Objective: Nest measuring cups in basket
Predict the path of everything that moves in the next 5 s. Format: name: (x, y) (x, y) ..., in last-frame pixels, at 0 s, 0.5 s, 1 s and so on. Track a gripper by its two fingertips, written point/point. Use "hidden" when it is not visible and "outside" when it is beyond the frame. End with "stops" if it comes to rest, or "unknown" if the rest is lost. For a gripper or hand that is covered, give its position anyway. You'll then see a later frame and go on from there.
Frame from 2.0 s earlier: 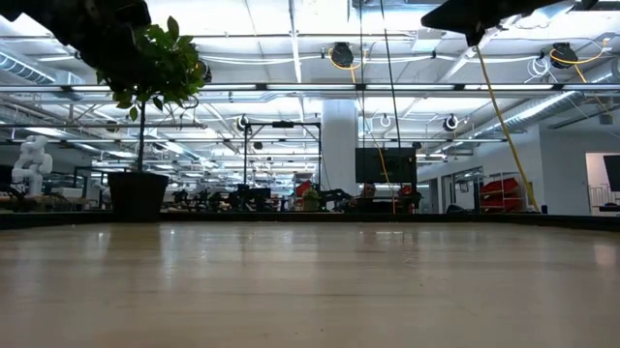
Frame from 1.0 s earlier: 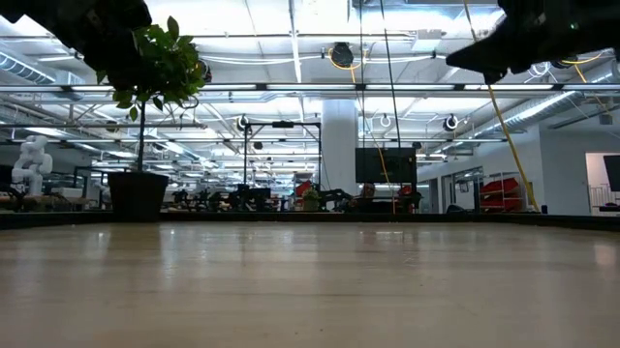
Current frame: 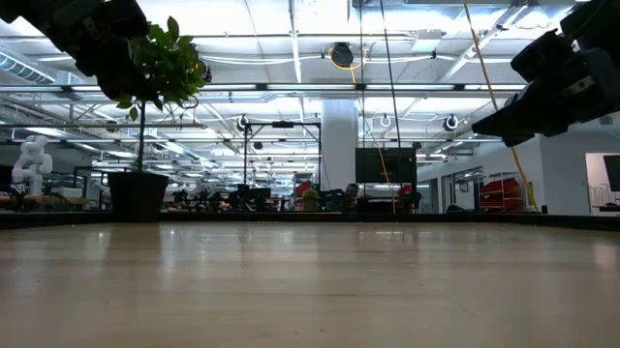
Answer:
robot's left gripper: (156, 99)/(156, 98) (156, 99)/(156, 98) (157, 96)/(157, 95) (152, 97)/(151, 96) (147, 121)/(147, 121) (156, 138)/(156, 138) (145, 155)/(145, 155) (142, 117)/(142, 117) (142, 87)/(142, 87) (141, 79)/(141, 79) (134, 83)/(134, 83)
robot's right gripper: (475, 126)/(475, 126) (484, 102)/(484, 102) (485, 96)/(485, 96) (482, 74)/(482, 74) stops

